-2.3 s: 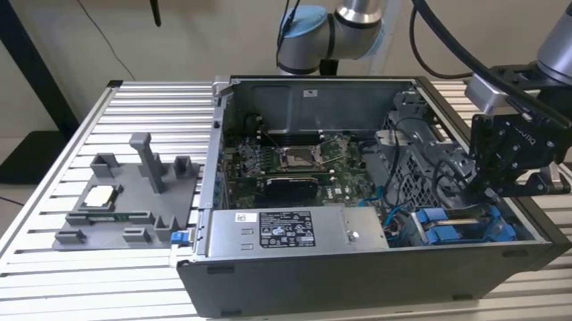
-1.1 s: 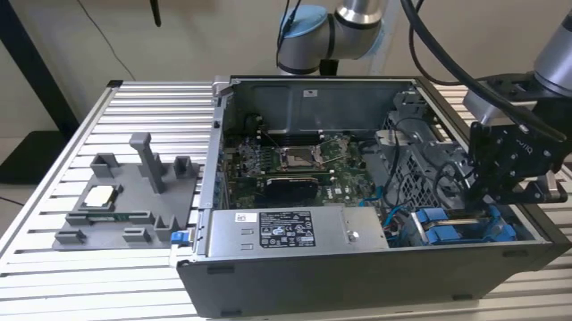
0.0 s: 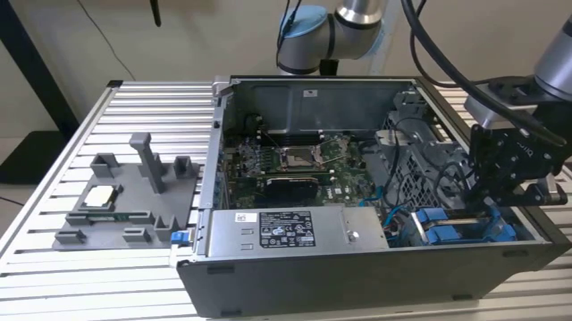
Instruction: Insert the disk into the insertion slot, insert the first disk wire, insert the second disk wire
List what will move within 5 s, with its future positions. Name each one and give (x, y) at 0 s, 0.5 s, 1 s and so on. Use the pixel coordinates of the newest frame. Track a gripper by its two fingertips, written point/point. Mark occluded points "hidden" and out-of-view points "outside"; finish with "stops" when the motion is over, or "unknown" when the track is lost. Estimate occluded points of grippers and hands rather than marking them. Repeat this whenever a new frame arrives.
black disk cable: (451, 184) (451, 184) (452, 184) (455, 183) (459, 182) (460, 181) (462, 180) stops
gripper: (475, 202)/(479, 208) (473, 205)/(477, 211) (473, 202)/(478, 210) (478, 193)/(485, 203) (482, 187)/(490, 197) (483, 185)/(491, 195) (484, 184)/(492, 195) (487, 180)/(495, 190) (489, 177)/(497, 187) (490, 177)/(498, 187) (498, 176)/(506, 186)

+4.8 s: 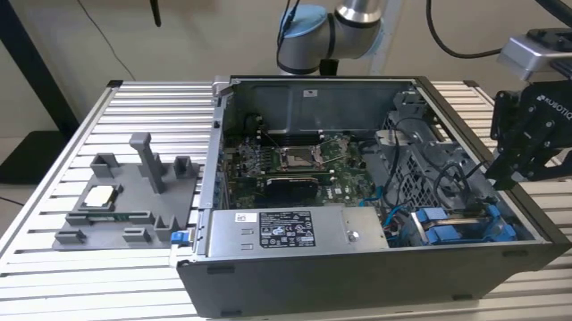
gripper: (494, 176)/(503, 186) (502, 176)/(511, 186) (505, 173)/(514, 183) (506, 168)/(515, 178) (503, 164)/(512, 174) stops

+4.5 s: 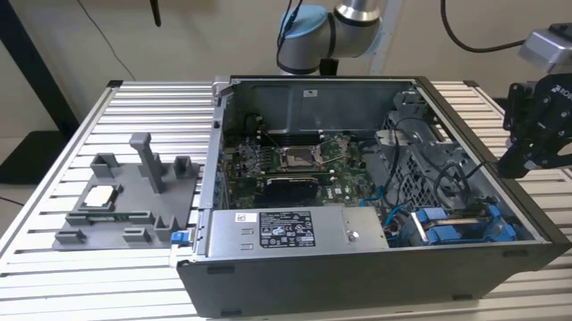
black disk cable: (466, 177) (465, 176) (464, 175) (463, 174) (464, 175) (464, 175) (461, 173) (455, 169) (451, 167) (447, 167) (445, 170)
gripper: (506, 165)/(515, 175) (505, 164)/(514, 174) (499, 157)/(507, 166) (500, 158)/(508, 168) (506, 167)/(509, 171) (508, 170)/(511, 174) (501, 169)/(504, 173) (489, 166)/(491, 170) (476, 164)/(479, 168) (466, 165)/(468, 169) (464, 170)/(466, 173)

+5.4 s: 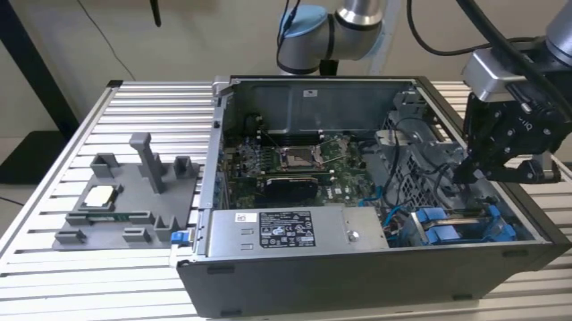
black disk cable: (444, 174) (444, 174) (444, 175) (445, 176) (445, 178) (446, 179) (447, 181) (448, 184) stops
gripper: (464, 175)/(466, 179) (464, 177)/(466, 181) (464, 177)/(466, 181) (463, 178)/(465, 182) (462, 181)/(464, 185) (462, 185)/(464, 189) (465, 192)/(467, 196) (465, 198)/(467, 202) stops

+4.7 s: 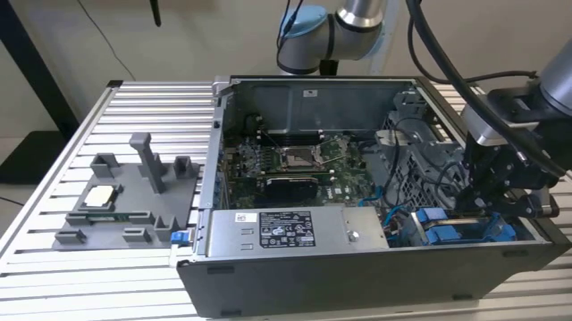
gripper: (467, 201)/(469, 205) (468, 202)/(470, 206) (468, 202)/(471, 206) (469, 203)/(472, 207) (469, 204)/(471, 208) (463, 208)/(466, 212) (460, 206)/(465, 215) (467, 196)/(472, 205) (471, 191)/(476, 199) stops

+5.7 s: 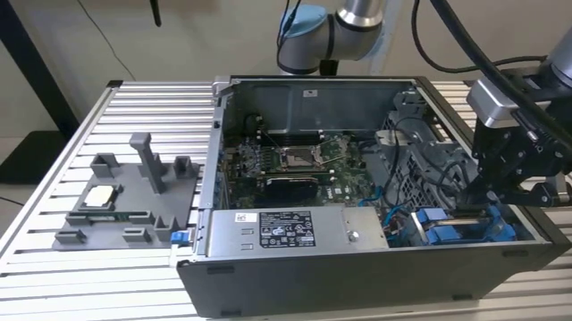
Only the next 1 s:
gripper: (476, 191)/(481, 200) (483, 181)/(489, 190) (487, 176)/(493, 185)

